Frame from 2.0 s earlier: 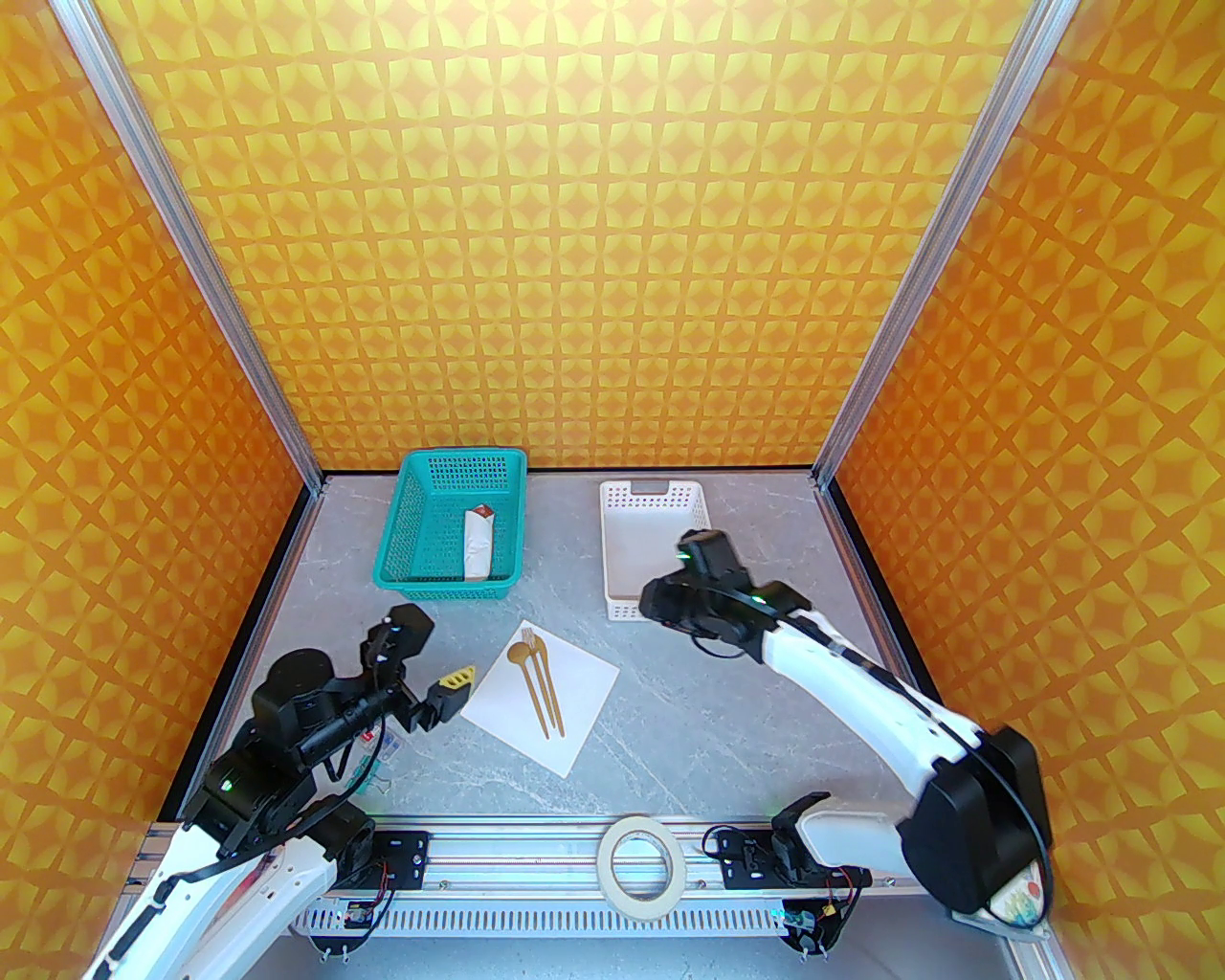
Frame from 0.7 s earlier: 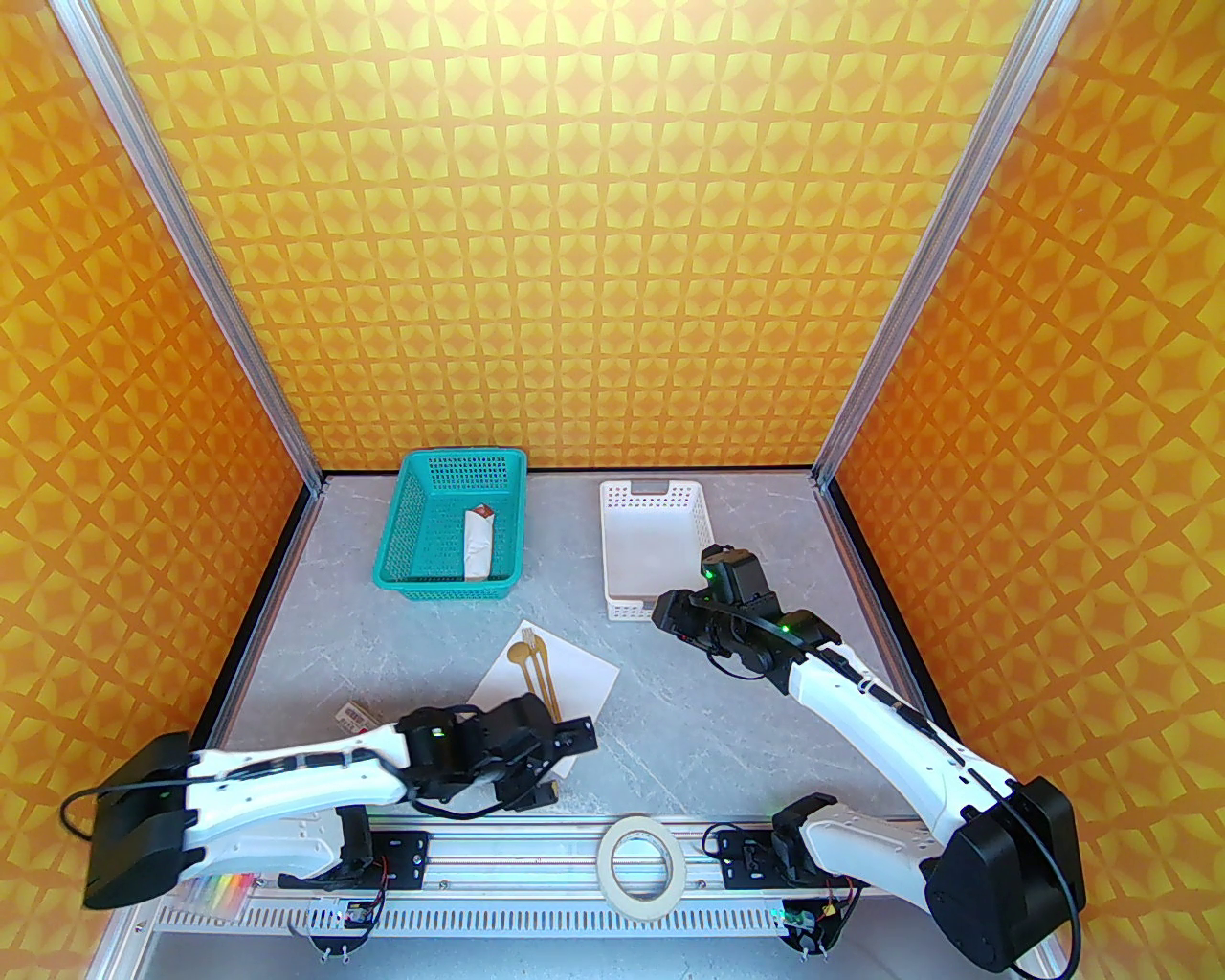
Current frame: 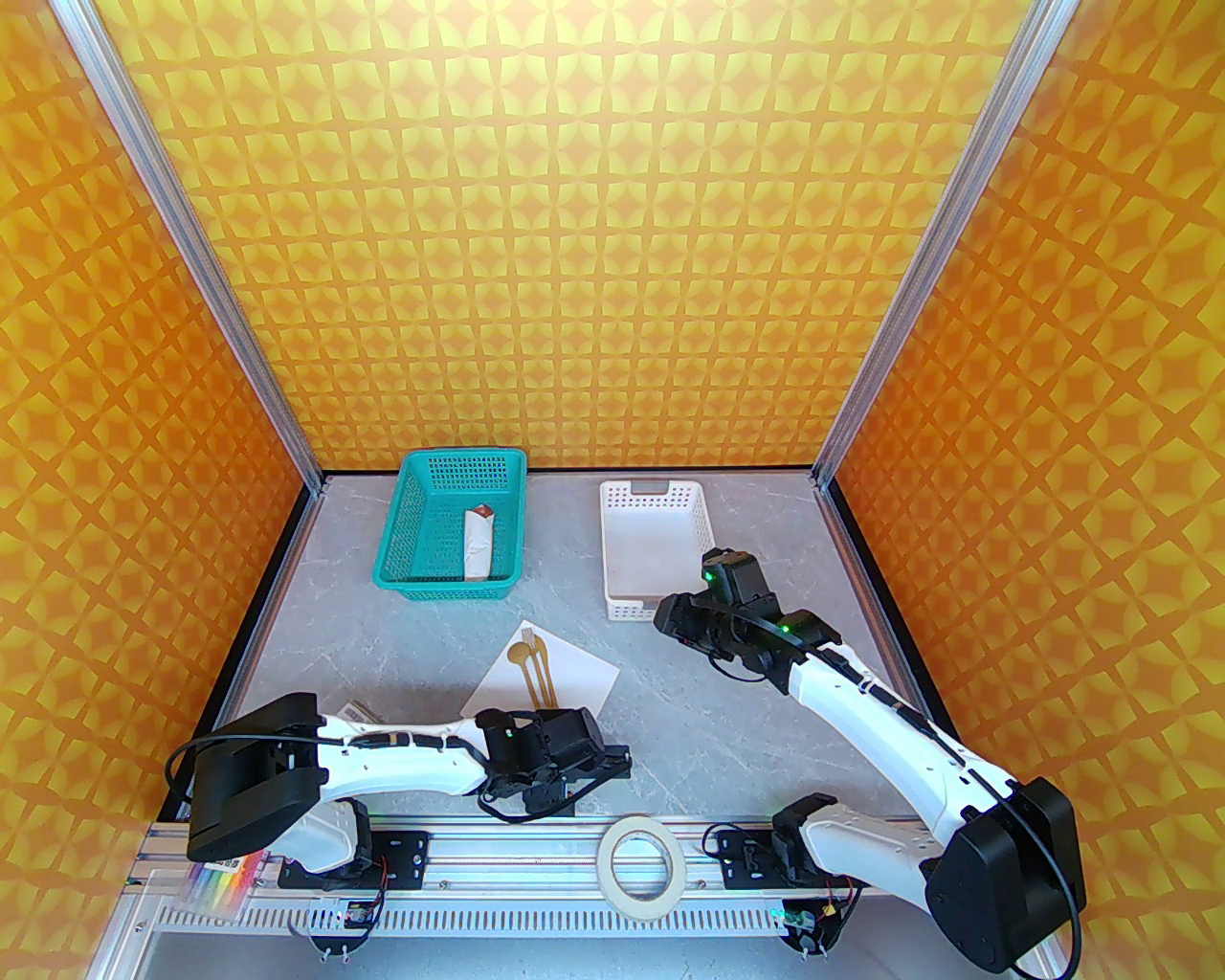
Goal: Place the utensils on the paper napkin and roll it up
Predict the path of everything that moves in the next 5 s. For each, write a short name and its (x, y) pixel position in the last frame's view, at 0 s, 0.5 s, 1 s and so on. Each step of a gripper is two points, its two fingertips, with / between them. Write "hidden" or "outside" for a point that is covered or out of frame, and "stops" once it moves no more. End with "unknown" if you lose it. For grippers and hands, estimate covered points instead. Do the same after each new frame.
left gripper: (559, 773)/(576, 779) (565, 769)/(570, 771) (564, 749)/(569, 751) (562, 729)/(568, 731) (559, 714)/(565, 716) (556, 706)/(562, 708) (551, 699)/(557, 701) stops
right gripper: (660, 612)/(656, 622) (662, 616)/(658, 626) (660, 624)/(656, 633) (656, 639)/(653, 648) (630, 683)/(627, 693) (596, 713)/(594, 722) (582, 714)/(580, 724) (574, 714)/(572, 724) stops

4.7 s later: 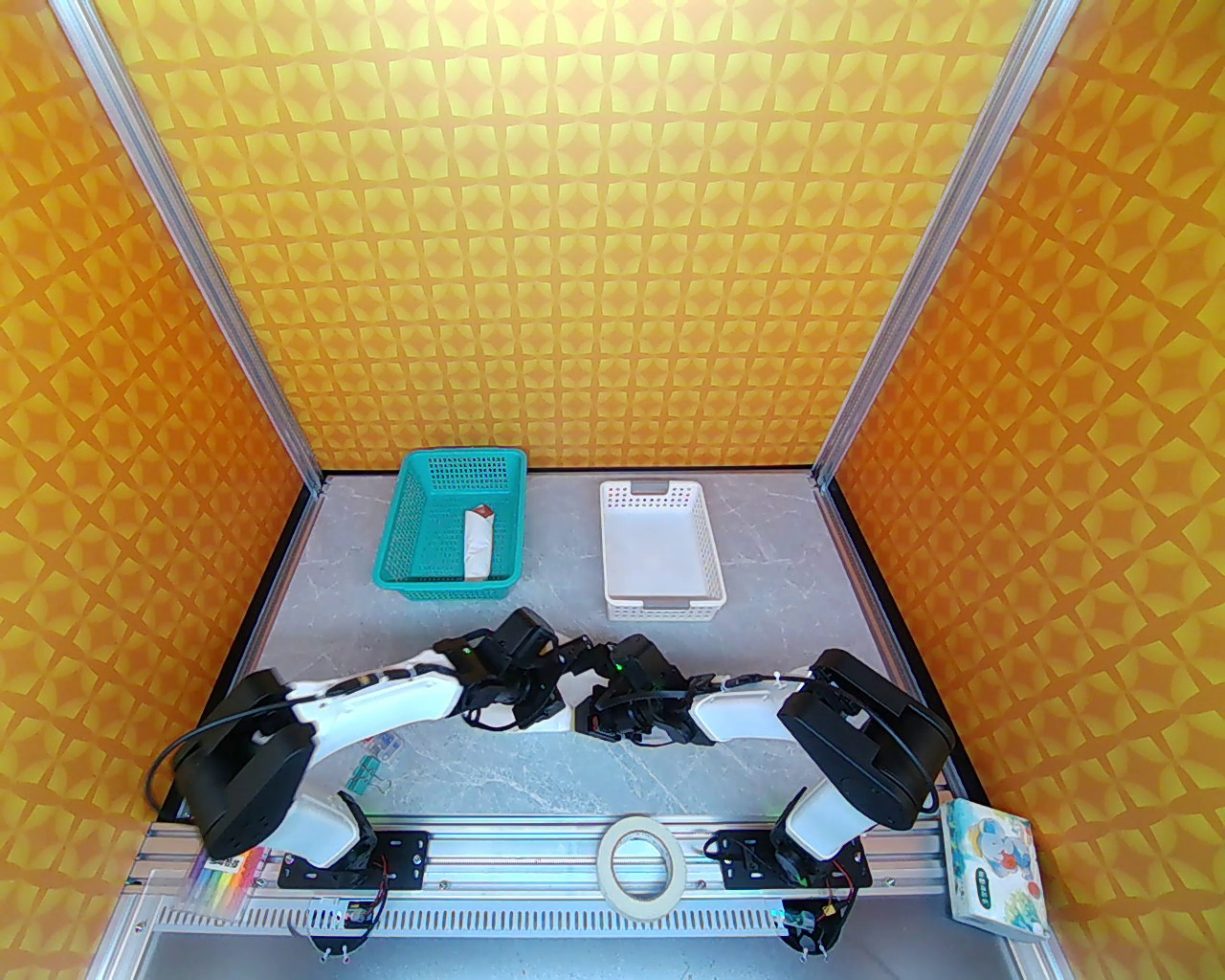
left gripper: (551, 693)/(559, 697) (544, 700)/(552, 706) (540, 705)/(548, 713) (538, 710)/(545, 717) stops

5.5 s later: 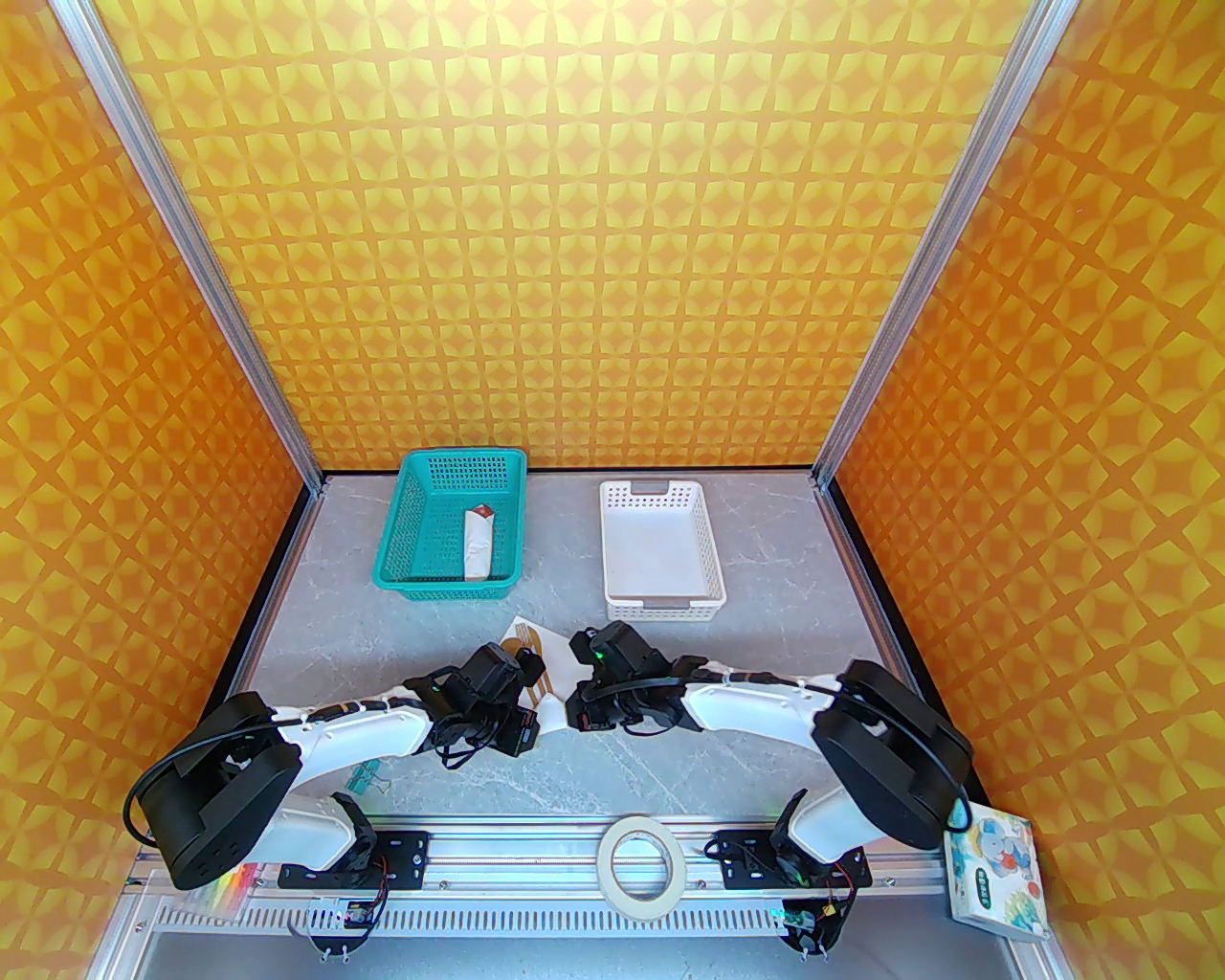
left gripper: (534, 714)/(540, 722) (533, 713)/(539, 721) (533, 712)/(538, 720) (531, 713)/(537, 720) (527, 715)/(533, 723) (518, 717)/(524, 725) (508, 712)/(513, 721) (512, 704)/(515, 716) (522, 697)/(524, 712) stops

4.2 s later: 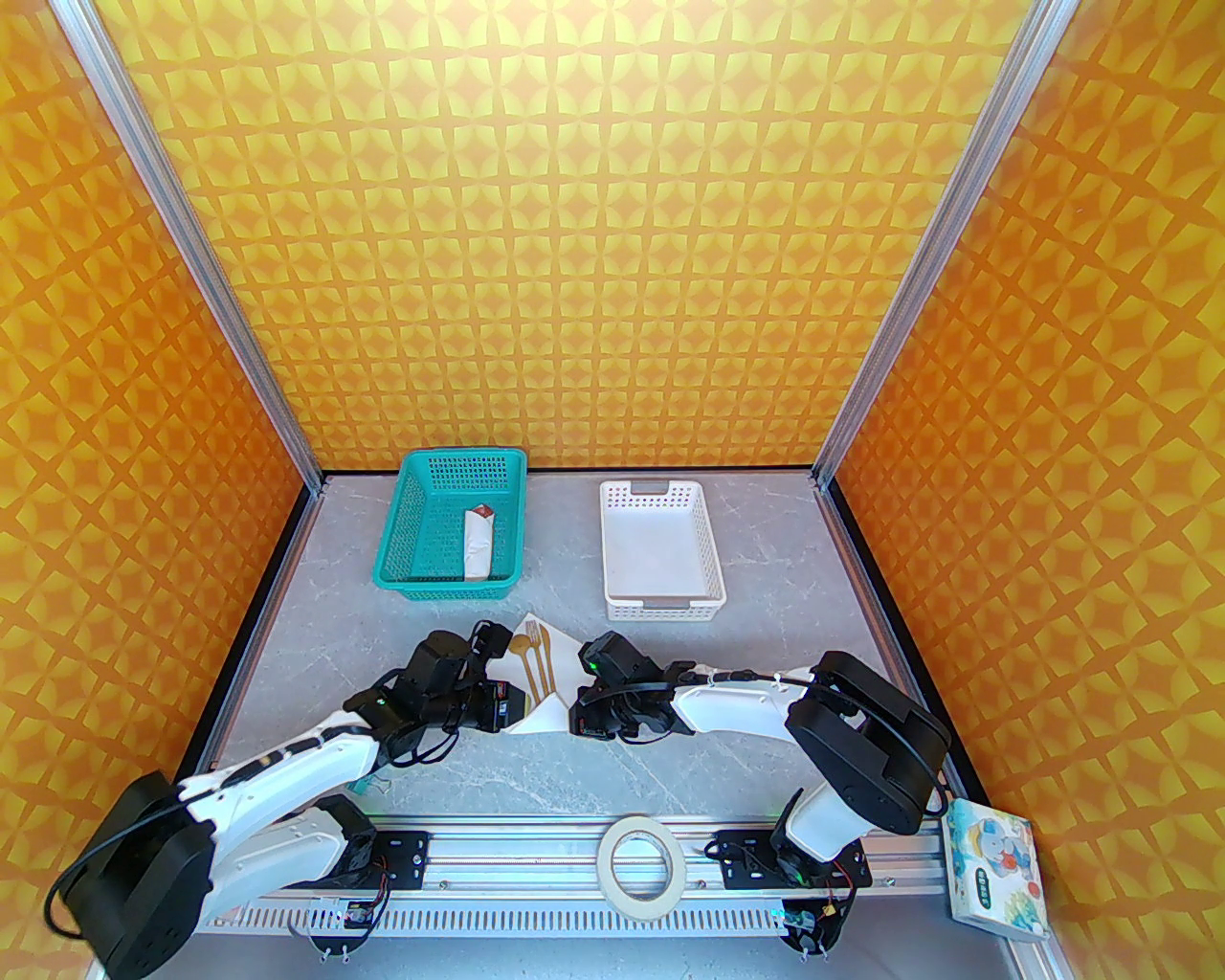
right gripper: (570, 716)/(569, 725) (570, 716)/(569, 725) (570, 716)/(569, 725) (570, 716)/(569, 725) (568, 680)/(569, 693) (572, 662)/(574, 677) (571, 665)/(572, 680) (561, 666)/(563, 681) (556, 670)/(558, 686) (560, 671)/(562, 684) (566, 666)/(567, 677)

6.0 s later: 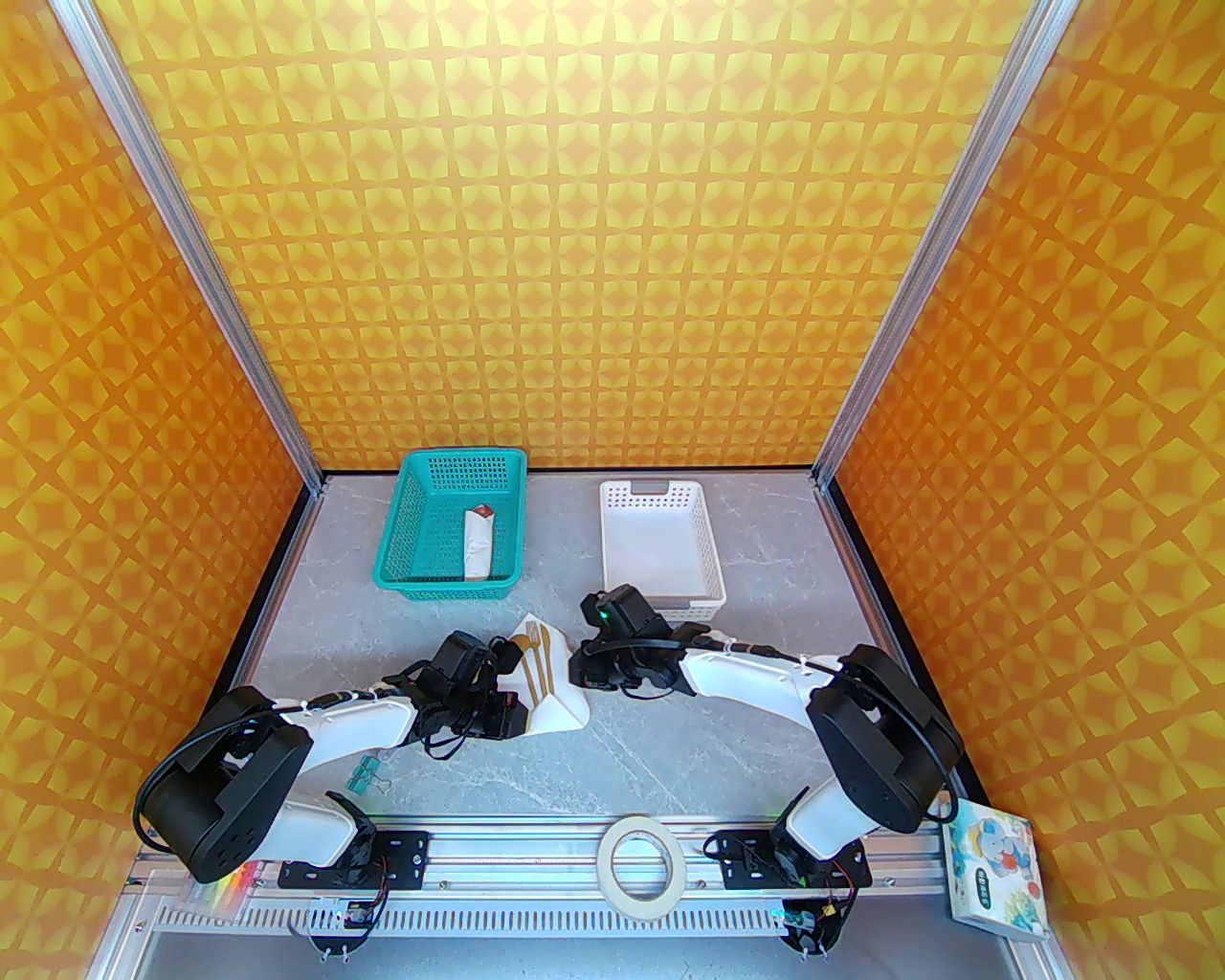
left gripper: (528, 712)/(530, 724) (527, 711)/(529, 722) (526, 710)/(528, 722) (526, 710)/(528, 722) (521, 702)/(523, 714) (498, 679)/(500, 691) (496, 675)/(498, 685) stops
right gripper: (570, 666)/(570, 674) (548, 668)/(548, 676) (530, 671)/(530, 679) (522, 675)/(522, 682) (515, 675)/(515, 683) (506, 673)/(506, 680) (508, 673)/(508, 681) (511, 675)/(511, 682) stops

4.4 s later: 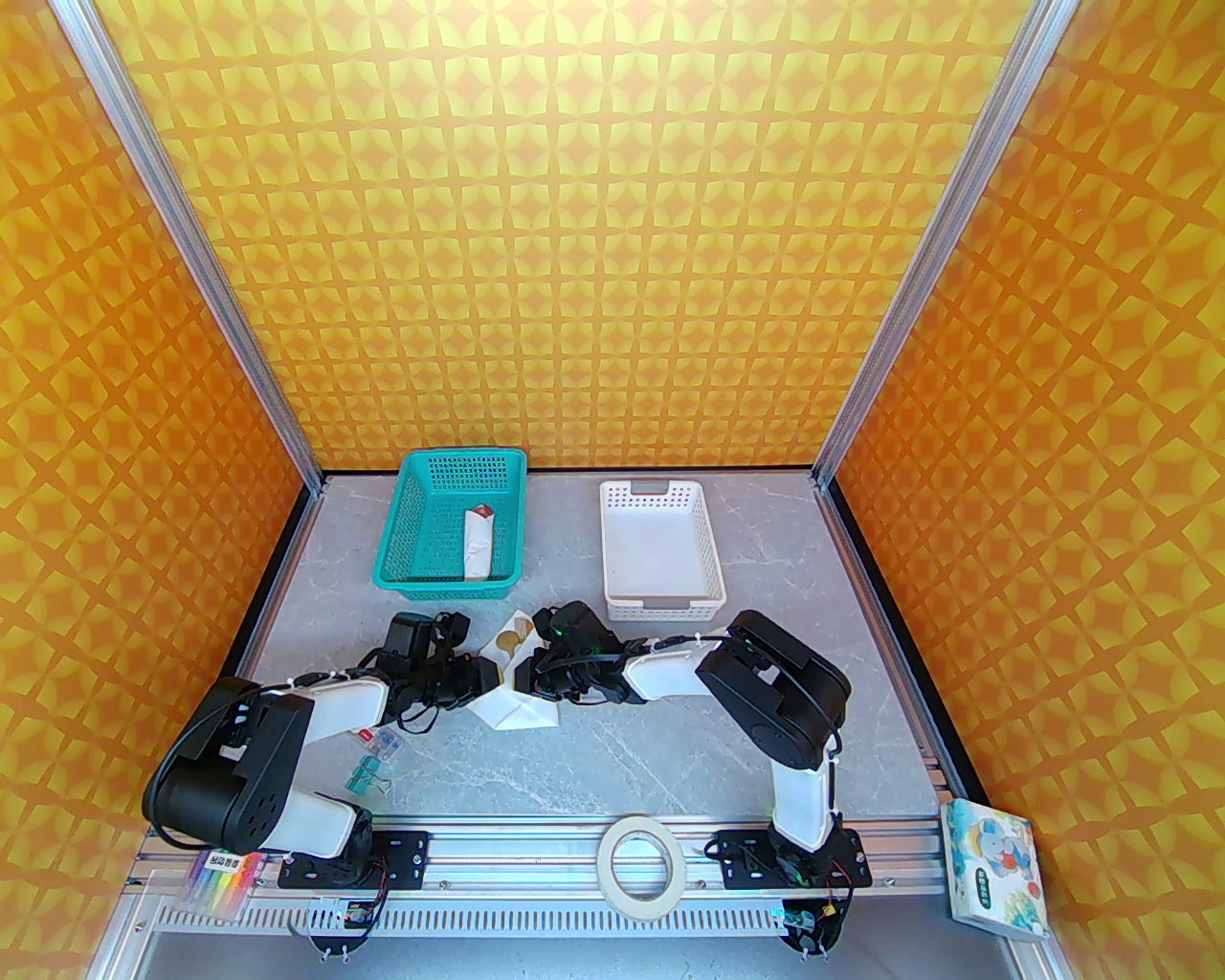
right gripper: (513, 676)/(513, 683) (511, 676)/(511, 683) (545, 669)/(545, 679) (551, 691)/(551, 702) (541, 705)/(541, 716) (540, 712)/(540, 721) (542, 716)/(542, 724) (557, 727)/(557, 735) (545, 695)/(545, 706) (528, 693)/(530, 708) (510, 691)/(515, 710)

